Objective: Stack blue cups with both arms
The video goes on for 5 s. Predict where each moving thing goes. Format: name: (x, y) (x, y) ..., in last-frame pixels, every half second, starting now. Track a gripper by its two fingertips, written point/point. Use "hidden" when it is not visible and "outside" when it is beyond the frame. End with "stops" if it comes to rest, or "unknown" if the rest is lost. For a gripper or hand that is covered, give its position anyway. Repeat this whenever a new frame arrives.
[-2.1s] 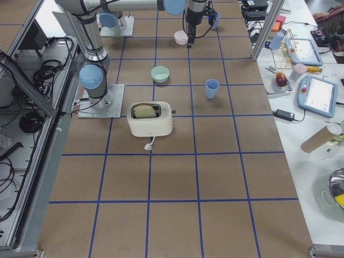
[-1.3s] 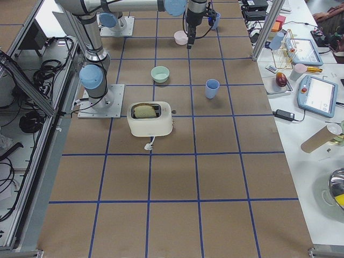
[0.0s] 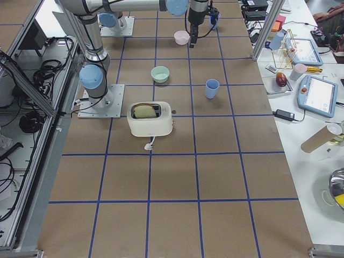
blue cup: (214, 21) (214, 21) (214, 21) (214, 21) (214, 21) (214, 21) (214, 21) (214, 21) (212, 23) (201, 32) (190, 42)
robot's left gripper: outside outside outside outside/(207, 6) (219, 8)/(221, 14) (219, 12)/(220, 19) (215, 17)/(216, 23) (216, 20)/(216, 20) (215, 21)/(215, 22) (207, 38)/(207, 38) (195, 46)/(195, 47)
robot's right gripper: (191, 37)/(191, 47) (191, 37)/(191, 48) (191, 38)/(191, 49) (192, 41)/(192, 51) (193, 41)/(193, 52) (193, 40)/(193, 51) (193, 39)/(194, 50) (194, 39)/(195, 50) (196, 39)/(196, 50) (197, 41)/(198, 52) (204, 49)/(205, 60)

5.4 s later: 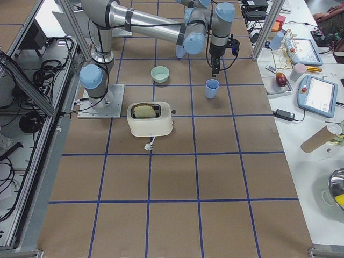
blue cup: (212, 89) (211, 89) (211, 89) (210, 89) (210, 88) (209, 81) (204, 65) (193, 52) (180, 41) (175, 37) (175, 39)
robot's left gripper: (184, 47)/(184, 47) (180, 46)/(180, 47) (179, 48)/(179, 48) (181, 49)/(181, 50) (180, 47)/(181, 51) (183, 34)/(185, 41) (192, 5)/(193, 12) outside/(192, 0) stops
robot's right gripper: (213, 65)/(214, 77) (215, 82)/(218, 94) (208, 88)/(211, 99) (207, 87)/(209, 97) (209, 91)/(209, 92) (210, 86)/(210, 87) (205, 68)/(205, 69) (193, 47)/(193, 48) (178, 39)/(178, 39) (174, 39)/(174, 40) (174, 40)/(174, 41)

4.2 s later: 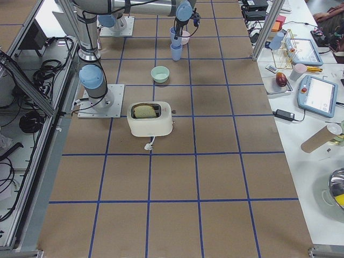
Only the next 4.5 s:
blue cup: (176, 37) (175, 38) (175, 40) (175, 42) (176, 44) stops
robot's right gripper: (176, 38)/(176, 39) (174, 39)/(174, 40) (174, 40)/(174, 41) (176, 38)/(176, 42) (184, 32)/(183, 42) (189, 32)/(189, 43) (183, 35)/(184, 46) (172, 36)/(173, 46) stops

